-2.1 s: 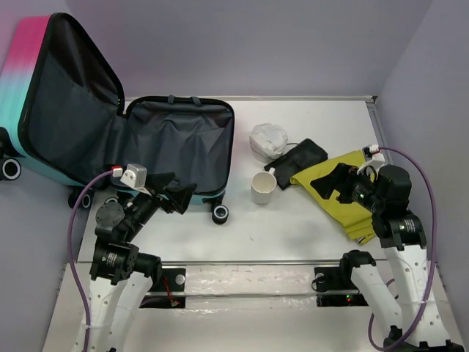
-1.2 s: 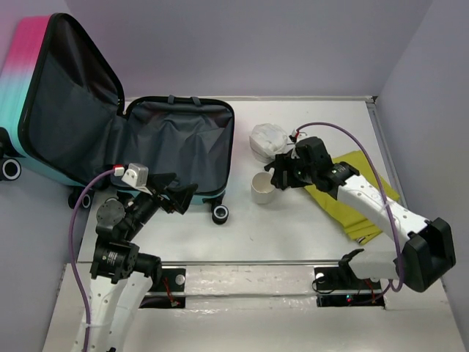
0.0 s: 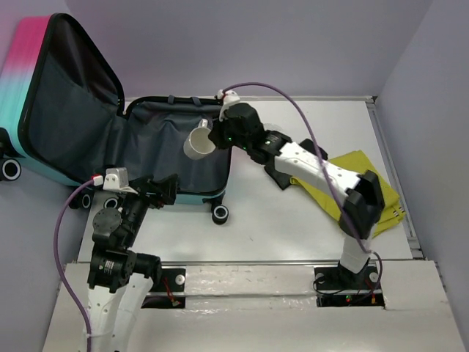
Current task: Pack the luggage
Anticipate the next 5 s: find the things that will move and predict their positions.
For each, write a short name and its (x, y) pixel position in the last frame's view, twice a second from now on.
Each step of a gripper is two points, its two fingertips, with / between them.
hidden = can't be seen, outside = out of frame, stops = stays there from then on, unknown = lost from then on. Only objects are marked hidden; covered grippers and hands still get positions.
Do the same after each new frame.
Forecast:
white mug: (199, 142) (182, 157) (176, 169) stops
white mesh bag: (268, 142) (268, 142) (268, 142) (267, 142) (265, 143) (247, 128) (176, 144) (140, 161) stops
flat black pouch: (296, 163) (296, 163) (296, 163) (296, 163) (296, 163) (296, 163) (296, 163) (296, 163) (290, 163) (278, 163) (270, 165)
robot's right gripper: (211, 133)/(212, 132) (193, 136)/(194, 136) (178, 153)/(196, 140) (275, 114)/(298, 116) (272, 138)/(282, 139) (275, 127)/(277, 127) (198, 112)/(220, 108) (296, 148)/(314, 151) (300, 149)/(319, 154) (258, 143)/(278, 144) (273, 152)/(294, 152)

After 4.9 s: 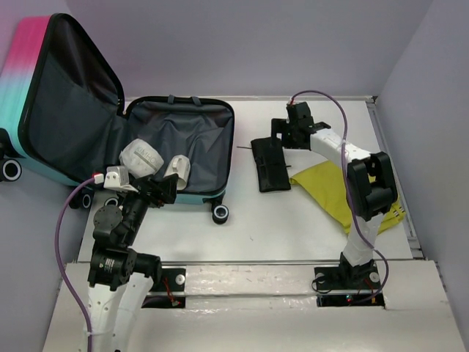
flat black pouch: (270, 164) (268, 166) (270, 163) (236, 124) (194, 133) (185, 137) stops
folded yellow cloth: (351, 194) (351, 194) (351, 194) (351, 194) (351, 194) (351, 194) (351, 194) (297, 166) (290, 162) (294, 162) (303, 160)
robot's left gripper: (153, 174)/(176, 173) (153, 174)/(176, 173) (153, 174)/(176, 173) (154, 174)/(176, 173) (153, 174)/(176, 173) (155, 174)/(177, 175) (158, 175)/(181, 177) (170, 174)/(192, 177) (211, 171)/(231, 178) (235, 166)/(259, 172) (245, 154)/(270, 159)
robot's right gripper: (271, 146)/(293, 147) (270, 165)/(283, 166) (278, 163)/(279, 163) (265, 124)/(267, 124) (211, 116)/(228, 117) (342, 162)/(361, 178) (373, 188)/(387, 205) (321, 165)/(330, 169) (314, 170)/(336, 179) (307, 181)/(327, 192) (333, 180)/(334, 181)

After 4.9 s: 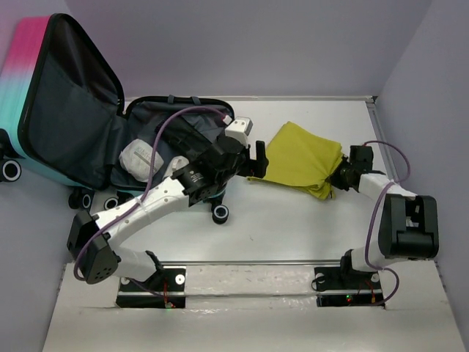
folded yellow cloth: (301, 160) (308, 162) (307, 160) (305, 159) (305, 158) (306, 159) (309, 159) (246, 154) (177, 148) (157, 146) (156, 147)
robot's left gripper: (243, 156)/(268, 161) (268, 143)/(291, 149) (269, 135)/(290, 141) (267, 145)/(286, 151) (266, 148)/(286, 153) (268, 148)/(287, 151) (284, 150)/(284, 150) (263, 97)/(263, 97) (127, 107)/(150, 96) (63, 169)/(89, 146) (63, 205)/(83, 179)
robot's right gripper: (329, 180)/(330, 181) (338, 173)/(357, 187) (336, 176)/(353, 189) (332, 171)/(349, 185) (327, 175)/(344, 189) (335, 178)/(335, 179) (334, 178)/(335, 179) (295, 132)/(296, 132) (181, 130)/(200, 129) (193, 131)/(212, 127) (213, 142)/(230, 131)

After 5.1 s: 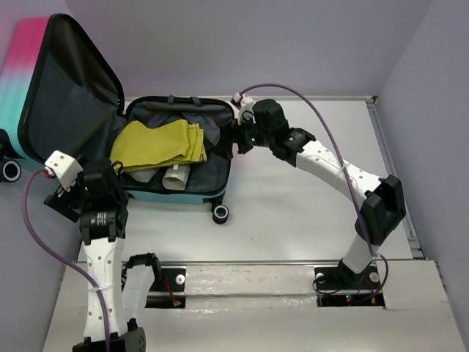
pink and teal suitcase: (111, 123) (111, 123) (138, 127) (168, 133) (198, 139) (205, 144) (206, 144) (207, 144) (233, 140) (263, 134) (266, 132)
robot's left gripper: (58, 204)/(77, 178) (51, 174)/(64, 161) (63, 153)/(63, 153) (163, 143)/(164, 142) (200, 149)/(225, 150) (155, 105)/(185, 97) (157, 64)/(181, 57) (157, 63)/(178, 59) (162, 78)/(183, 74) (157, 64)/(179, 58) (185, 108)/(203, 100)
robot's right gripper: (213, 151)/(229, 140) (214, 156)/(232, 147) (227, 164)/(228, 164) (237, 161)/(239, 161) (257, 163)/(273, 163) (290, 147)/(290, 147) (263, 167)/(282, 162) (251, 179)/(270, 173) (294, 166)/(308, 165) (324, 136)/(346, 142) (309, 96)/(330, 103)

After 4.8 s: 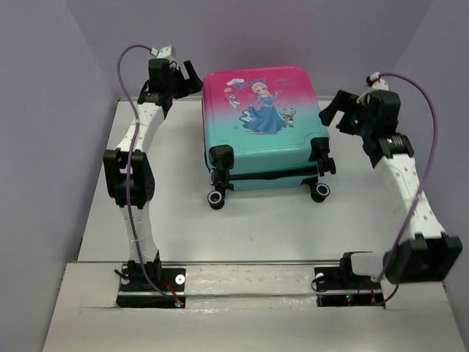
pink and teal suitcase: (265, 132) (266, 131) (258, 143) (250, 157) (247, 164) (244, 161) (235, 154) (228, 147) stops
robot's left gripper: (182, 88)/(201, 82) (189, 128)/(206, 118) (213, 177)/(234, 170) (198, 120)/(225, 115) (168, 106)/(190, 97) (165, 139)/(183, 127) (170, 156)/(187, 145) (175, 172)/(194, 162) (161, 158)/(181, 148) (153, 178)/(166, 164) (160, 186)/(168, 173)
robot's right gripper: (321, 112)/(343, 119) (295, 91)/(312, 97) (275, 87)/(290, 86) (246, 101)/(260, 98) (309, 101)/(312, 101) (312, 170)/(312, 170) (279, 125)/(284, 126) (245, 82)/(263, 79) (236, 205)/(242, 192) (235, 217)/(246, 209) (226, 205)/(233, 202)

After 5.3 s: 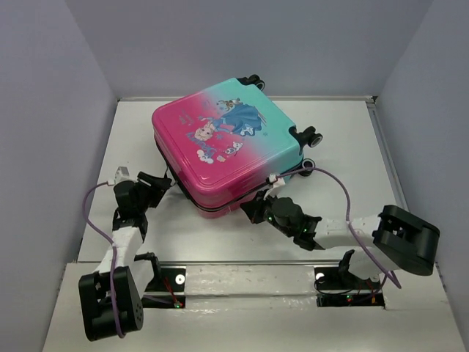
pink and teal suitcase: (229, 146) (229, 146) (229, 146) (229, 146) (227, 159) (223, 172) (223, 172) (223, 172) (223, 172) (223, 169) (226, 159)
robot's left gripper: (163, 188)/(169, 179) (133, 138)/(146, 124) (140, 105)/(153, 90) (174, 100)/(186, 89) (156, 132)/(164, 117) (165, 133)/(177, 120) (141, 136)/(160, 126) (130, 158)/(154, 151) (129, 163)/(153, 156) (129, 166)/(154, 159) (130, 172)/(154, 164)
robot's right gripper: (240, 203)/(240, 203) (287, 190)/(287, 190) (305, 181)/(305, 181) (305, 160)/(305, 160) (292, 134)/(293, 134) (283, 105)/(303, 108) (213, 203)/(217, 197) (182, 273)/(184, 268) (174, 252)/(176, 247) (172, 237)/(174, 231) (168, 207)/(170, 201)

